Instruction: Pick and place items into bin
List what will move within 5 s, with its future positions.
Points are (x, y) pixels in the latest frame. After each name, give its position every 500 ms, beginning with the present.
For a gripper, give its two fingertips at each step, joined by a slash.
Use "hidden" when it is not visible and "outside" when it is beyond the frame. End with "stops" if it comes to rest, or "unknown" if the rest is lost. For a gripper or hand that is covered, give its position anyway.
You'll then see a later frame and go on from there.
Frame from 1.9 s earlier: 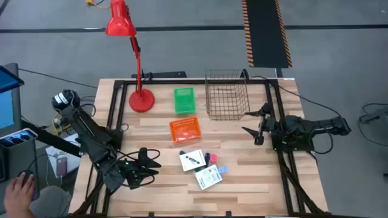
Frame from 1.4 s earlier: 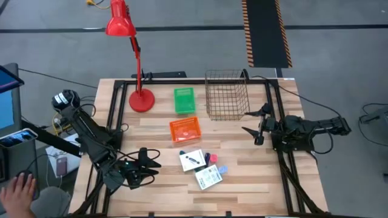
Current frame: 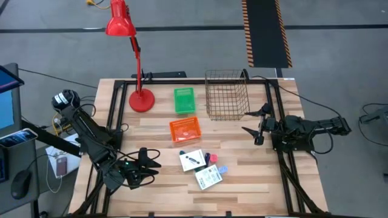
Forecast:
robot's left gripper: (162, 167)/(159, 172) (162, 167)/(159, 172) (162, 167)/(159, 172) (162, 167)/(159, 173) (162, 168)/(159, 174) (167, 159)/(164, 163) (170, 161)/(167, 164) (175, 165)/(172, 168) (179, 162)/(176, 165) stops

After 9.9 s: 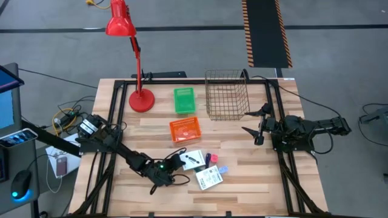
white box with pen picture: (192, 160) (190, 159) (189, 156) (187, 149) (185, 136) (184, 128) (183, 124) (182, 126) stops
robot's left gripper: (183, 163)/(182, 164) (183, 163)/(182, 163) (181, 161)/(180, 161) (181, 157)/(180, 158) (178, 143)/(177, 144) (178, 132)/(178, 133) (176, 128)/(175, 129) stops

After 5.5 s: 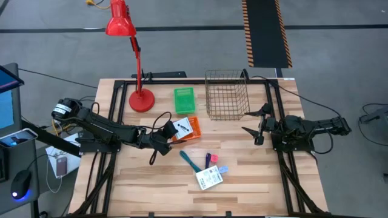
robot's left gripper: (178, 131)/(176, 133) (178, 132)/(176, 134) (178, 132)/(176, 134) (178, 134)/(176, 135) (178, 132)/(176, 134) (179, 158)/(177, 159) (185, 173)/(183, 173) (189, 188)/(187, 189) (189, 187)/(188, 187) (191, 182)/(189, 183) (191, 182)/(190, 183)

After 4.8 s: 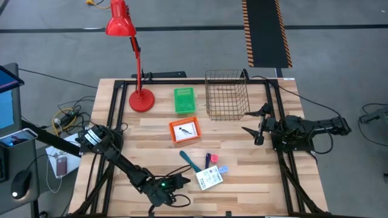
robot's left gripper: (191, 181)/(189, 182) (193, 185)/(192, 186) (192, 184)/(190, 186) (193, 187)/(189, 188) (194, 184)/(190, 185) (196, 185)/(193, 186) stops

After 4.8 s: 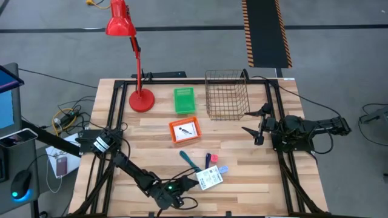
robot's left gripper: (197, 183)/(193, 185) (198, 184)/(194, 186) (199, 181)/(195, 183) (199, 180)/(195, 182) (200, 179)/(196, 180) stops

